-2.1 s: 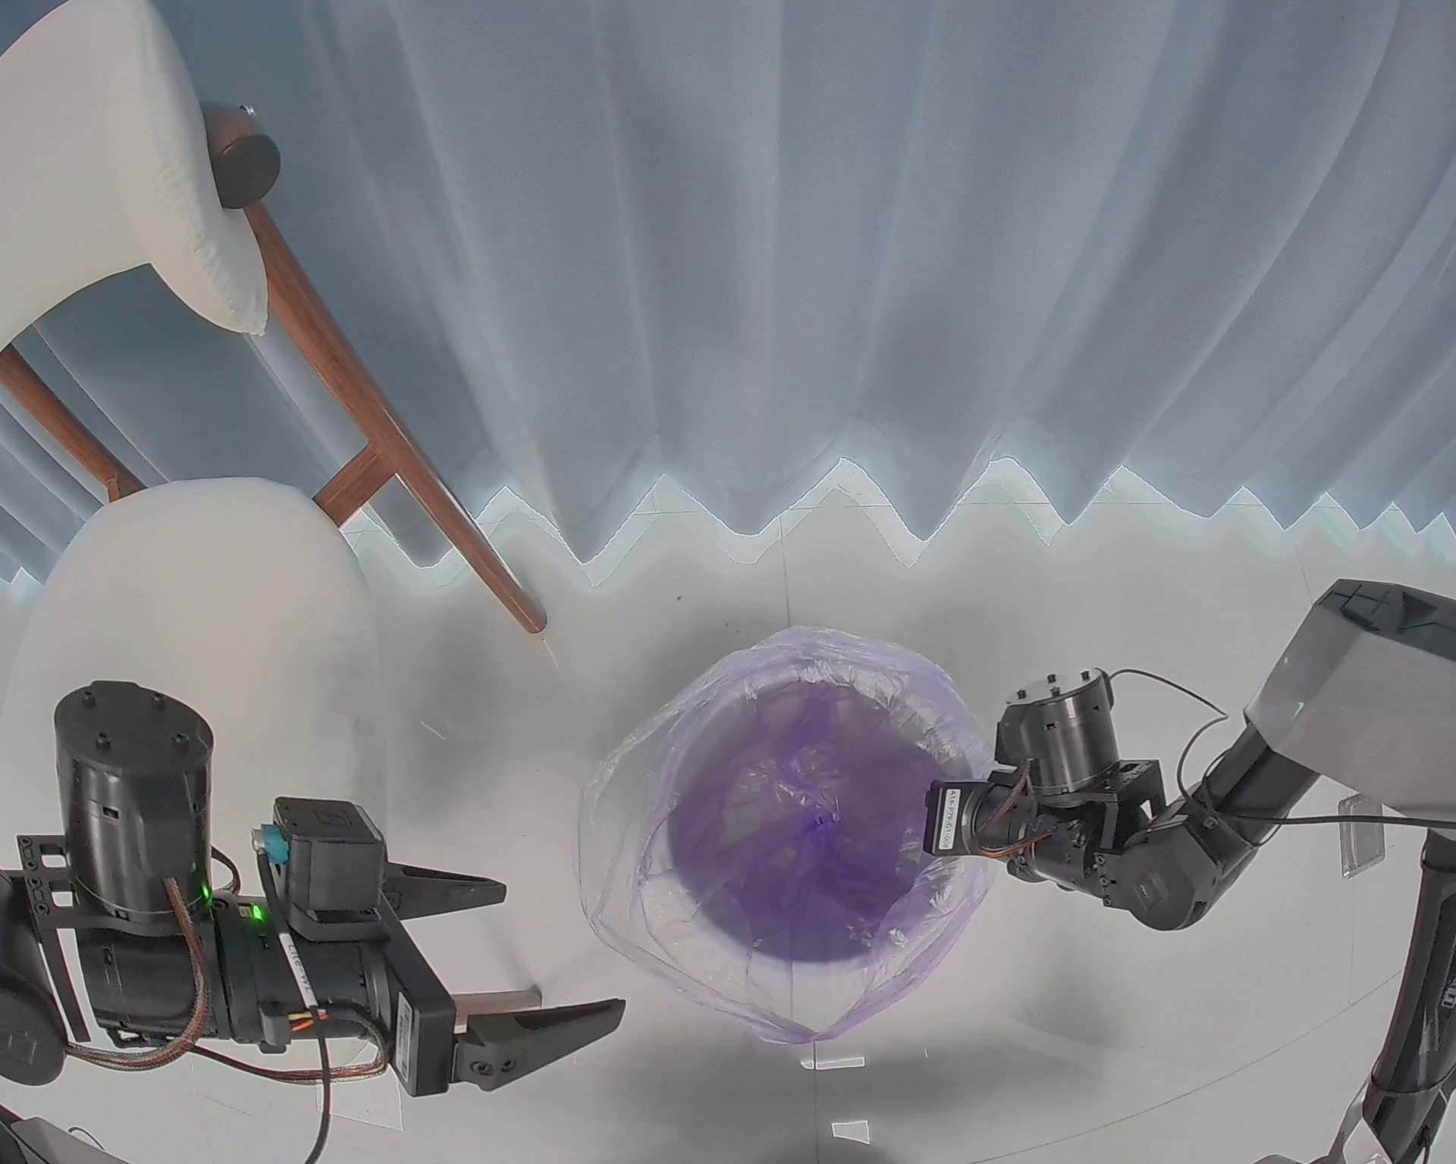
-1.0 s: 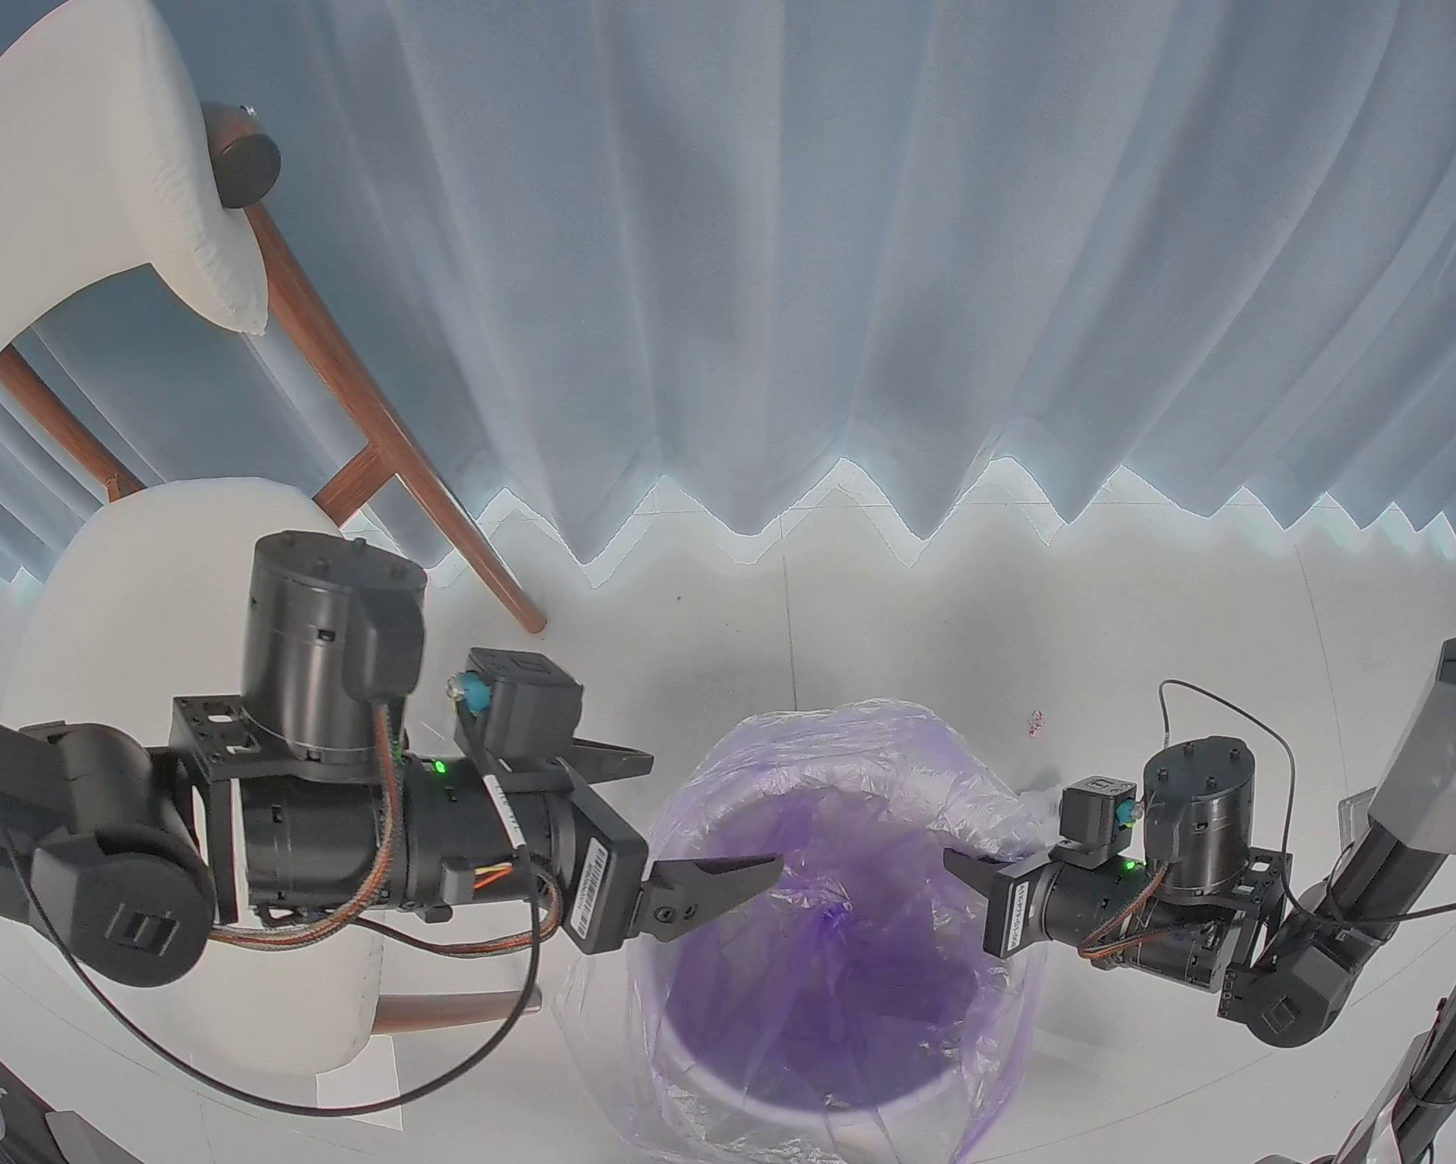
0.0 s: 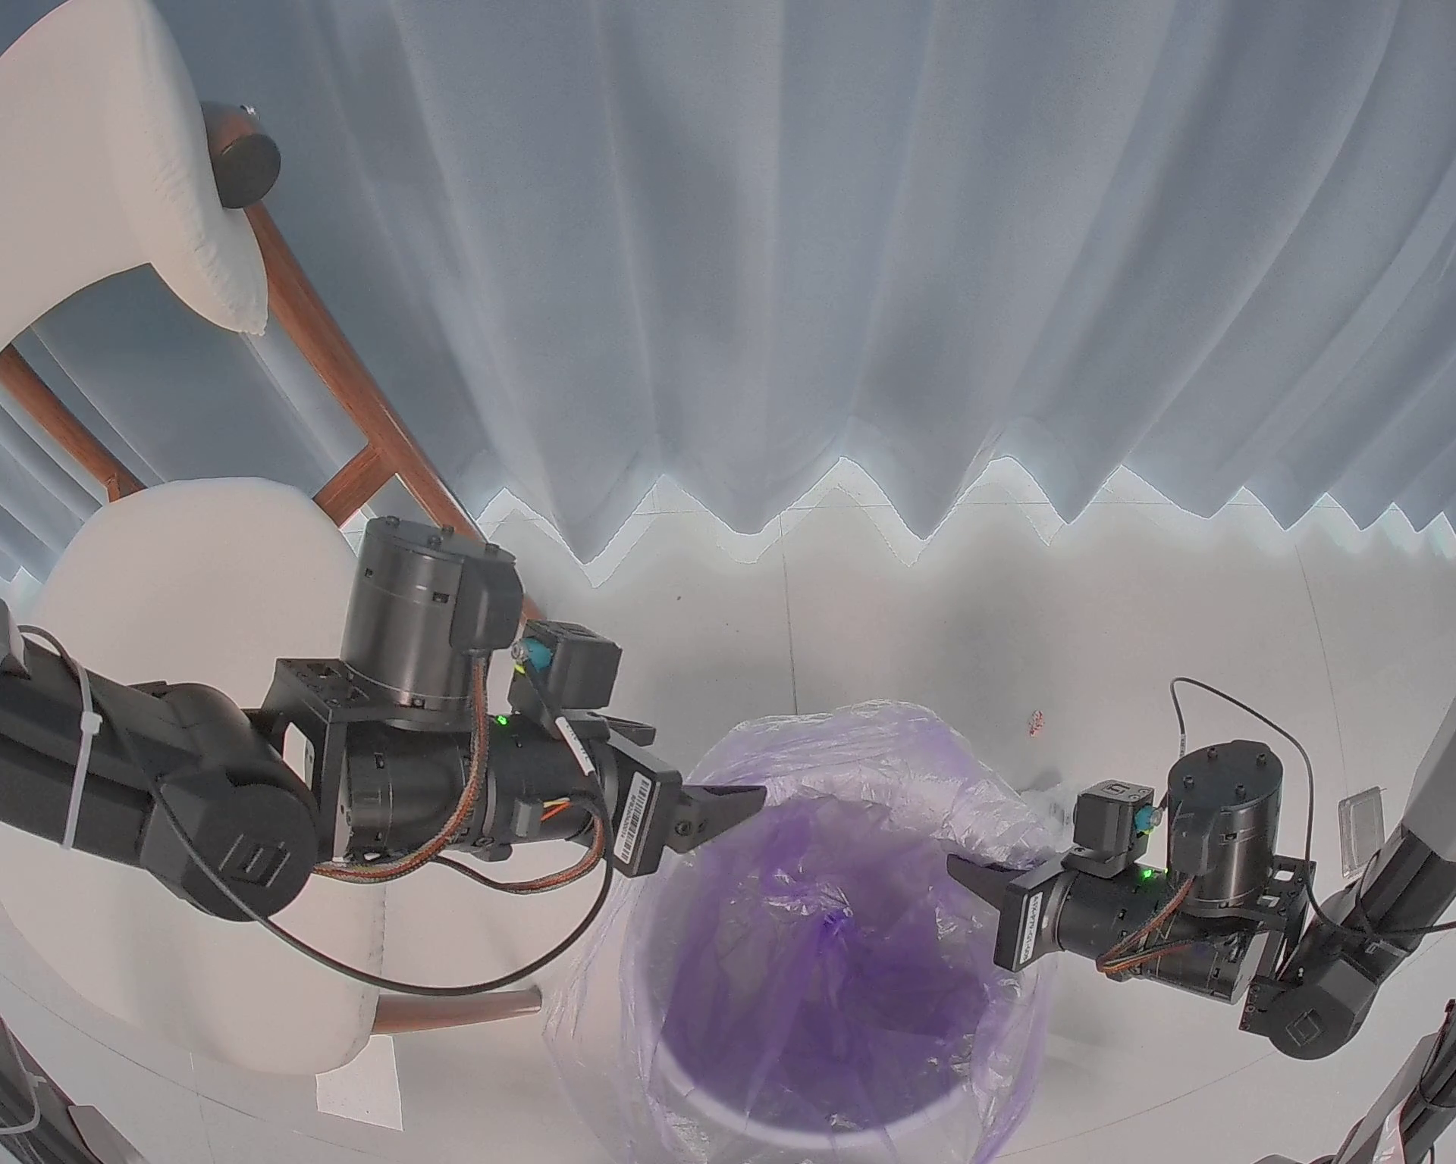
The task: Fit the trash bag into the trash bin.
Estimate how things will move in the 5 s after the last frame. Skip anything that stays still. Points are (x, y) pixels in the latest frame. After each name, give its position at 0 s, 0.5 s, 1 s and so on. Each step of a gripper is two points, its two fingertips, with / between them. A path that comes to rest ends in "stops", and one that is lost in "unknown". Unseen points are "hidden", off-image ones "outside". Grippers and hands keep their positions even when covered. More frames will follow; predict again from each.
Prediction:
purple trash bag: (812, 957) (834, 967) (854, 973) (866, 956) (866, 912) (874, 891) (894, 829) (893, 794) (890, 773) (888, 748) (885, 722)
round trash bin: (830, 955) (838, 967) (850, 973) (874, 941) (875, 892) (885, 875) (906, 813) (906, 778) (905, 760) (898, 737) (894, 714)
robot's left gripper: (656, 738)/(757, 795) (697, 751)/(703, 755) (679, 764)/(686, 767) (667, 785)/(674, 788) (663, 791)/(669, 794) (576, 735)/(696, 783) (500, 702)/(620, 740) (620, 822)/(758, 848) (637, 861)/(775, 890) (699, 892)/(706, 893) (698, 876)/(705, 877)
robot's right gripper: (951, 871)/(964, 864) (954, 870)/(967, 863) (978, 879)/(989, 870) (1011, 816)/(1023, 810) (1018, 764)/(1028, 763) (1025, 753)/(1036, 752) (1042, 718)/(1052, 719) (1030, 703)/(1042, 706) (1027, 685)/(1039, 688) (1024, 667)/(1035, 670) (1029, 668)/(1037, 676)

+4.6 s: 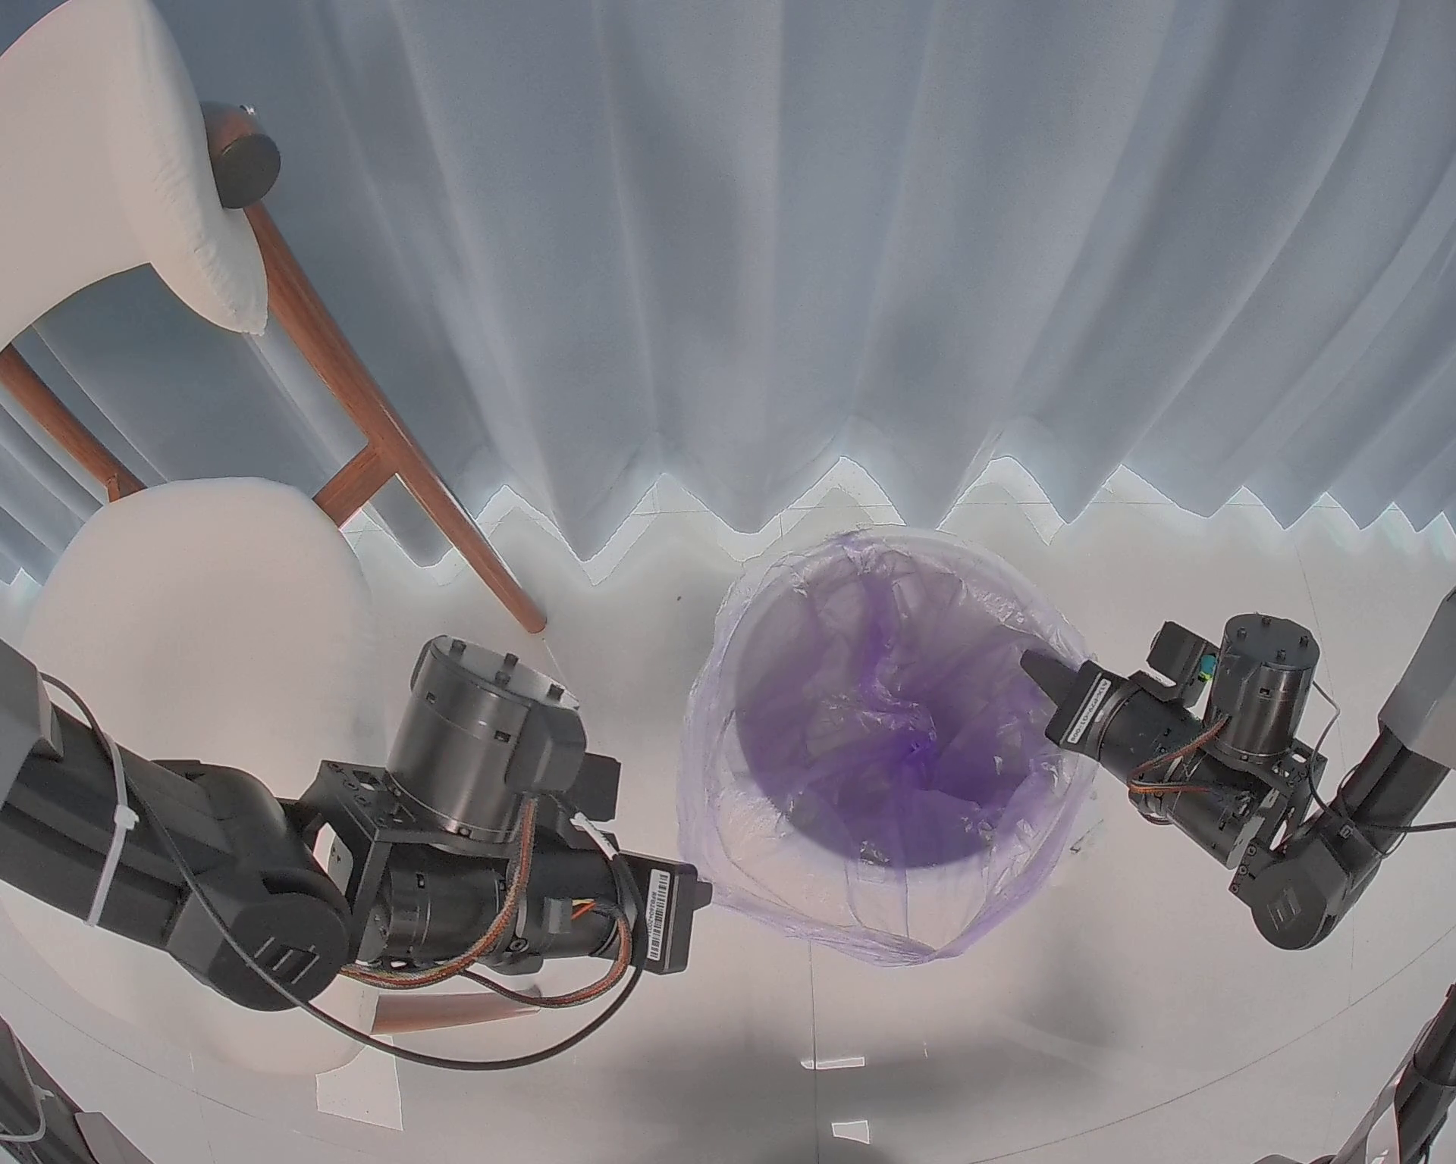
purple trash bag: (887, 743) (884, 717) (881, 690) (877, 690) (876, 747) (853, 792) (830, 792) (819, 783) (808, 774) (803, 771) (801, 727)
round trash bin: (896, 732) (893, 709) (890, 687) (885, 685) (880, 730) (856, 772) (835, 774) (824, 765) (812, 756) (808, 753) (805, 712)
robot's left gripper: (701, 892)/(708, 894) (696, 877)/(702, 879) (669, 888)/(675, 890) (655, 894)/(662, 895) (588, 914)/(594, 916) (526, 854)/(532, 856) (522, 850)/(528, 853) (523, 862)/(529, 866) (511, 852)/(517, 856) (491, 865)/(496, 868) (489, 887)/(493, 889)
robot's right gripper: (1025, 665)/(1036, 669) (1029, 667)/(1037, 676) (1033, 642)/(1040, 652) (1029, 628)/(1036, 638) (1011, 659)/(1021, 664) (971, 686)/(981, 687) (918, 693)/(928, 694) (880, 698)/(946, 703) (926, 722)/(998, 732) (992, 765)/(1061, 784) (996, 759)/(1066, 779)

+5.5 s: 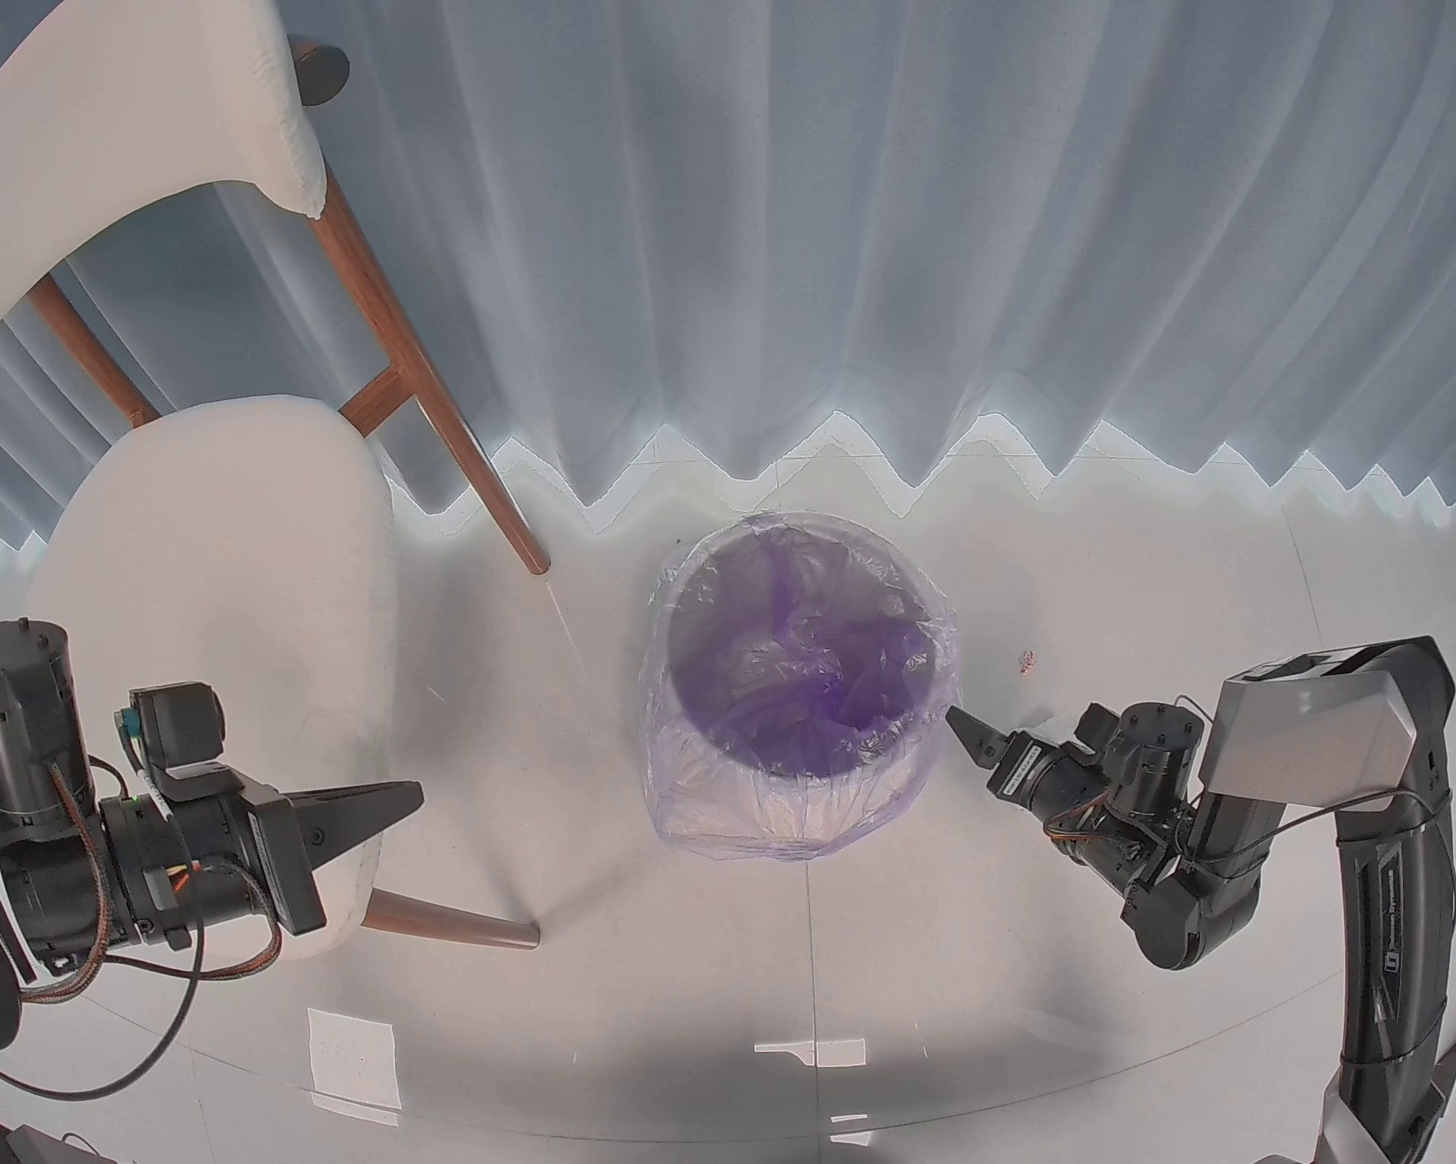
purple trash bag: (798, 684) (798, 684) (797, 681) (794, 677) (794, 677) (794, 677) (794, 677) (794, 677) (792, 669) (784, 651) (779, 637)
round trash bin: (803, 668) (803, 668) (803, 668) (803, 668) (803, 668) (803, 668) (803, 668) (804, 667) (804, 661) (796, 646) (788, 631)
robot's left gripper: (414, 795)/(418, 796) (393, 780)/(398, 781) (381, 791)/(385, 792) (357, 804)/(362, 806) (331, 819)/(336, 821) (259, 792)/(263, 794) (159, 766)/(163, 769) (128, 757)/(131, 760) (127, 758)/(131, 760) (113, 753)/(117, 755) (109, 756)/(113, 758)
robot's right gripper: (950, 721)/(1018, 746) (922, 714)/(990, 739) (902, 730)/(972, 750) (911, 734)/(985, 748) (948, 742)/(1023, 763) (922, 872)/(1005, 862) (823, 817)/(829, 816) (776, 823)/(782, 822) (785, 799)/(791, 798) (797, 806)/(802, 806) (789, 777)/(795, 776)

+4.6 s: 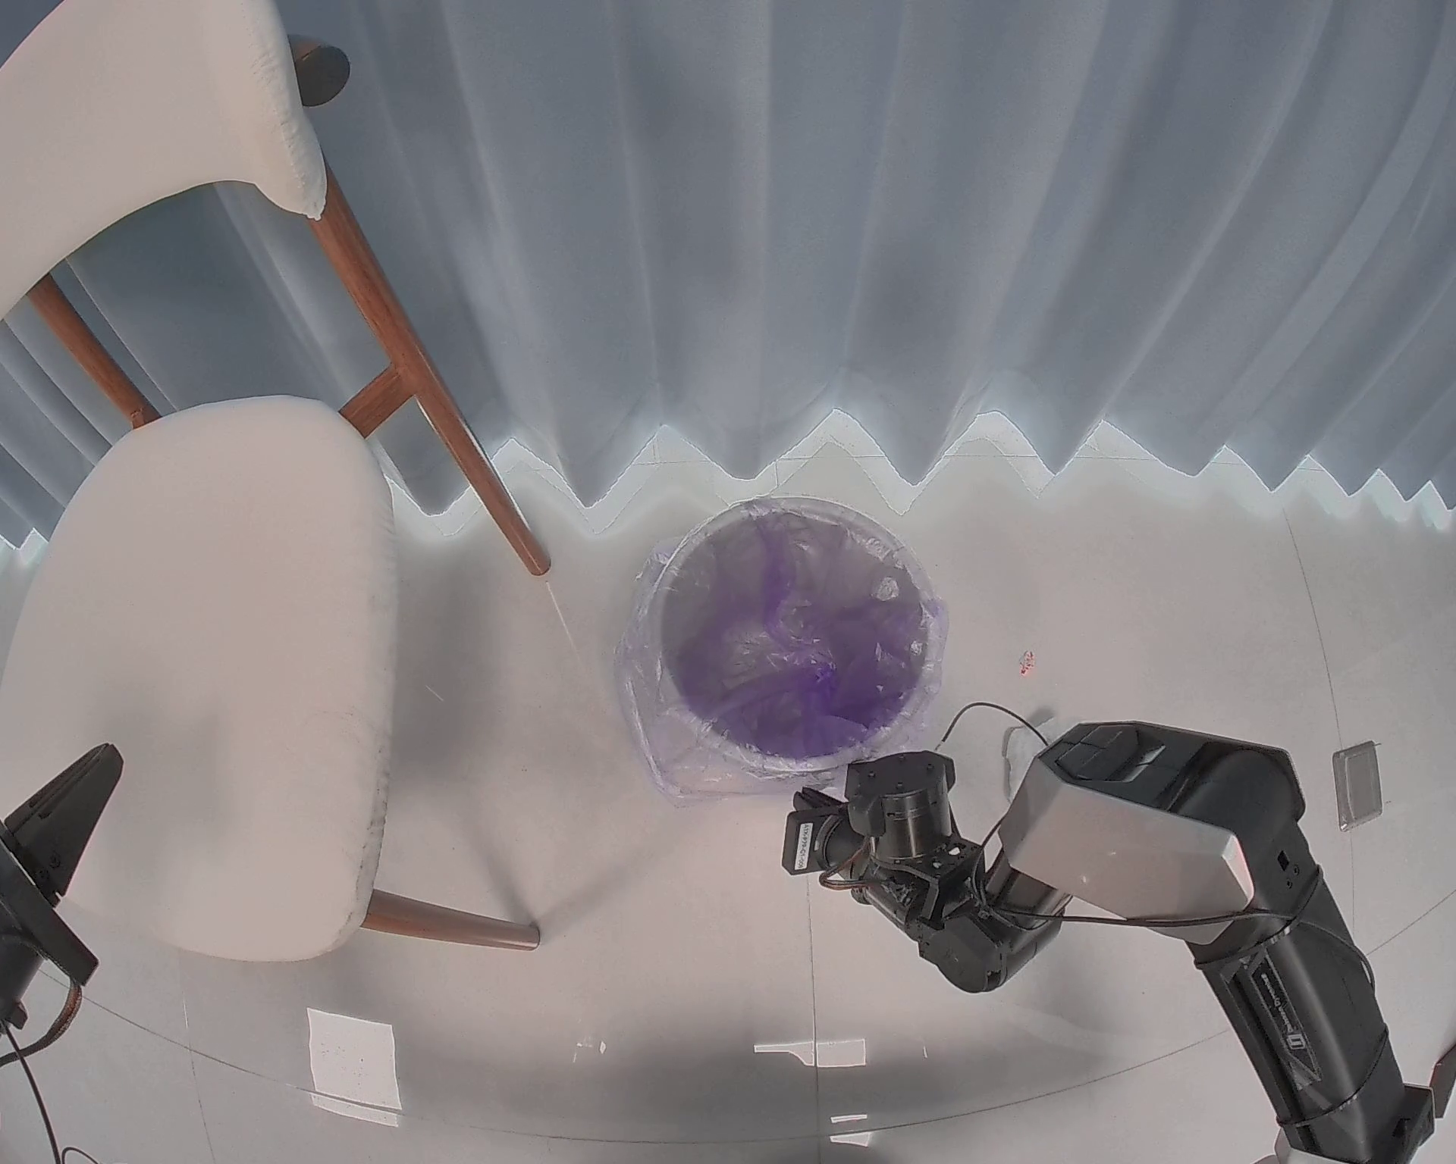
purple trash bag: (783, 648) (778, 634) (780, 648) (780, 648) (780, 648) (780, 648) (751, 687) (782, 727) (814, 767) (834, 788) (837, 780)
round trash bin: (794, 643) (787, 628) (789, 634) (789, 634) (789, 634) (789, 634) (762, 671) (794, 708) (827, 746) (848, 765) (853, 757)
robot's left gripper: (112, 755)/(116, 757) (108, 755)/(112, 757) (101, 760)/(105, 763) (98, 760)/(102, 763) (101, 771)/(105, 773) (108, 787)/(112, 789) (104, 785)/(108, 787) (113, 801)/(117, 803) (268, 941)/(270, 943) (443, 912)/(446, 911) (487, 874)/(558, 830)
robot's right gripper: (798, 803)/(803, 802) (792, 785)/(798, 784) (879, 839)/(888, 838) (889, 767)/(985, 783) (844, 653)/(942, 687) (830, 666)/(924, 694) (862, 697)/(886, 703) (908, 686)/(921, 688) (962, 719)/(974, 719) (972, 717)/(982, 718) (980, 709)/(991, 712)

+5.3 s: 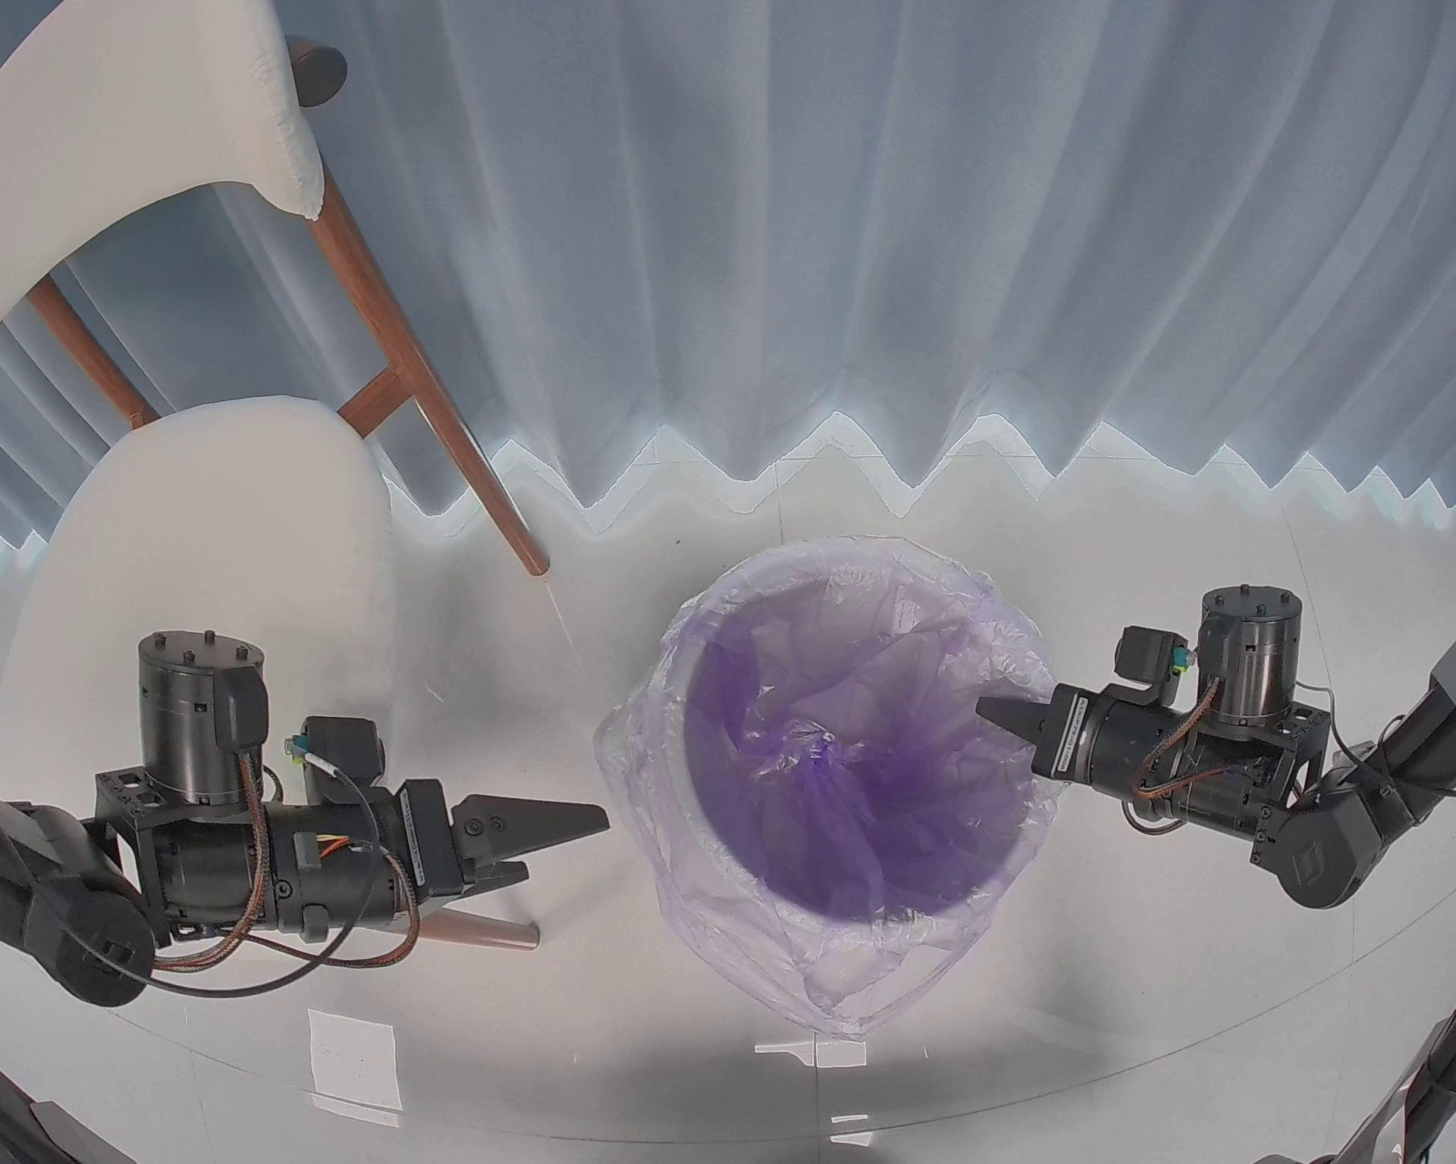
purple trash bag: (840, 775) (840, 768) (840, 771) (842, 764) (843, 749) (843, 737) (845, 734) (852, 738) (858, 741) (844, 721) (805, 748)
round trash bin: (855, 753) (858, 743) (858, 746) (858, 739) (858, 719) (859, 712) (861, 716) (864, 723) (867, 730) (846, 709) (803, 737)
robot's left gripper: (513, 869)/(589, 824) (538, 867)/(625, 820) (573, 845)/(659, 792) (594, 850)/(658, 812) (628, 841)/(632, 839) (616, 831)/(621, 828) (589, 823)/(616, 811) (540, 838)/(637, 811) (493, 836)/(554, 857) (359, 794)/(388, 802) (334, 816)/(369, 836)
robot's right gripper: (981, 714)/(992, 716) (984, 702)/(994, 705) (985, 701)/(996, 703) (986, 694)/(996, 697) (989, 679)/(998, 683) (988, 675)/(997, 679) (994, 678)/(1003, 682) (1009, 678)/(1018, 681) (993, 686)/(1003, 688) (964, 687)/(975, 692) (921, 725)/(932, 730)

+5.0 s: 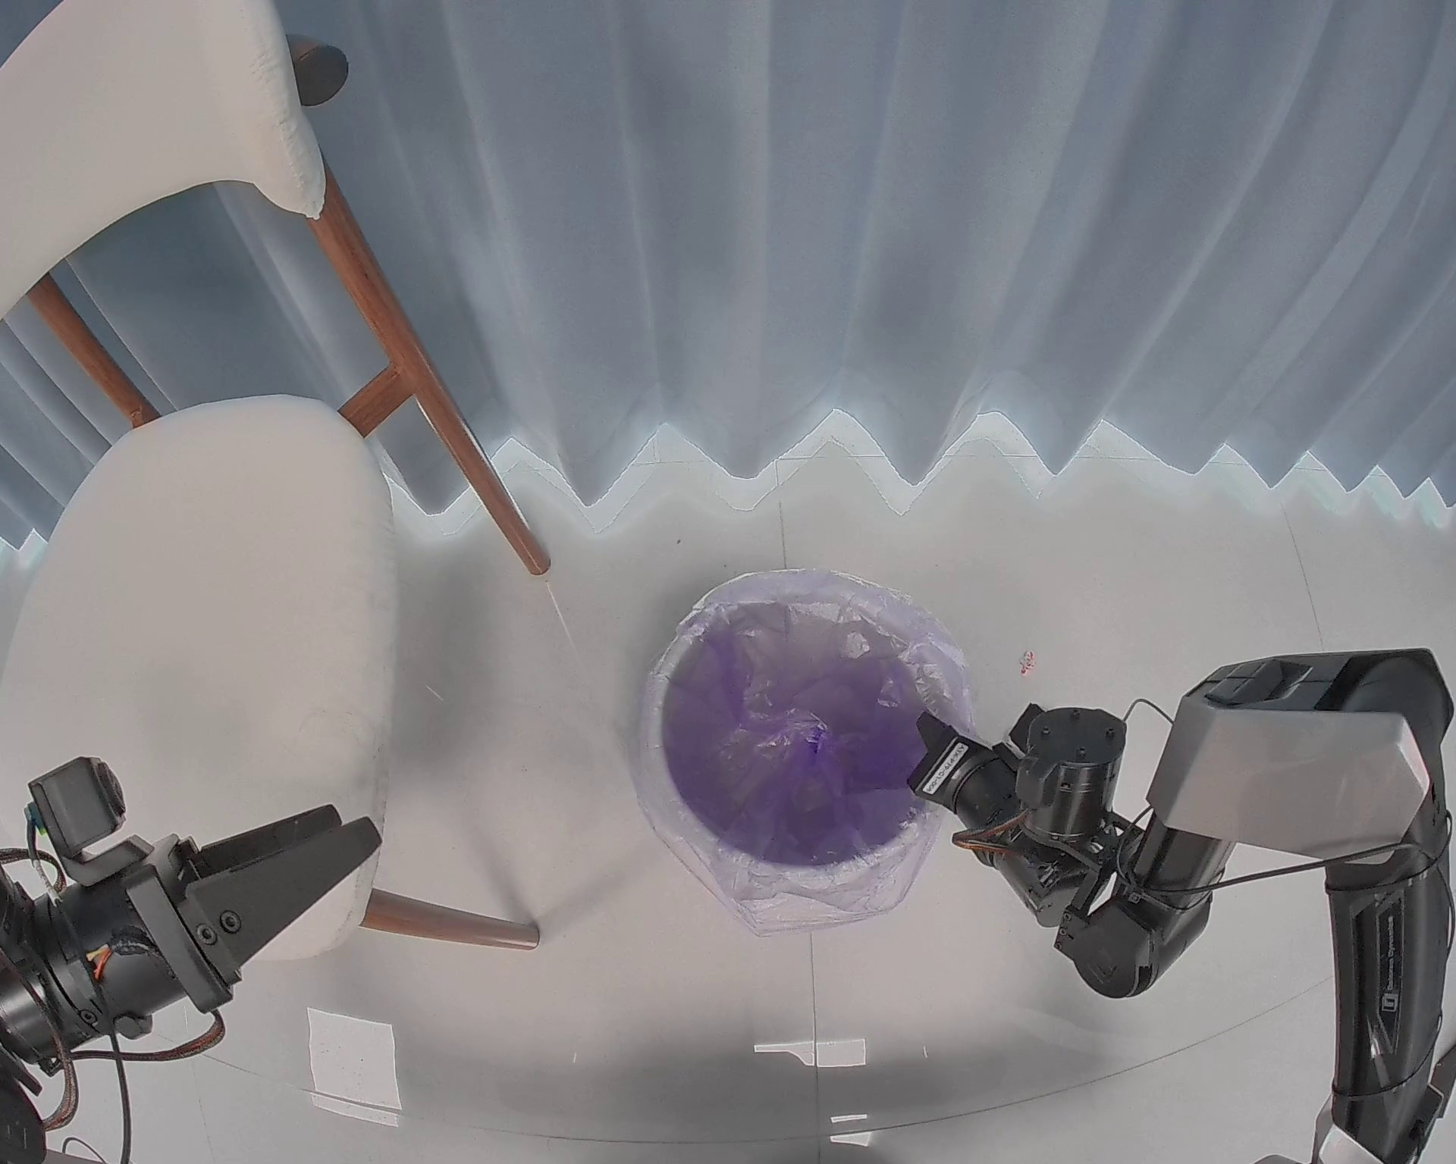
purple trash bag: (805, 748) (805, 782) (801, 778) (801, 778) (801, 778) (801, 778) (820, 789) (843, 804) (867, 818) (854, 803) (844, 791)
round trash bin: (803, 737) (810, 773) (812, 771) (812, 771) (812, 771) (812, 771) (826, 782) (844, 796) (862, 809) (855, 803) (849, 798)
robot's left gripper: (334, 816)/(369, 836) (315, 808)/(347, 824) (328, 833)/(363, 853) (459, 883)/(557, 846) (663, 917)/(780, 836) (730, 931)/(833, 847) (717, 917)/(808, 837) (716, 914)/(780, 858) (729, 862)/(741, 856) (720, 784)/(734, 785) (729, 736)/(741, 741)
robot's right gripper: (921, 725)/(932, 730) (892, 738)/(967, 778) (943, 749)/(1023, 792) (1009, 656)/(1081, 710) (1076, 608)/(1140, 666) (1119, 600)/(1174, 661) (1127, 604)/(1180, 664) (1130, 603)/(1184, 663) (1130, 634)/(1185, 690) (1130, 645)/(1185, 699) (1133, 654)/(1187, 707)

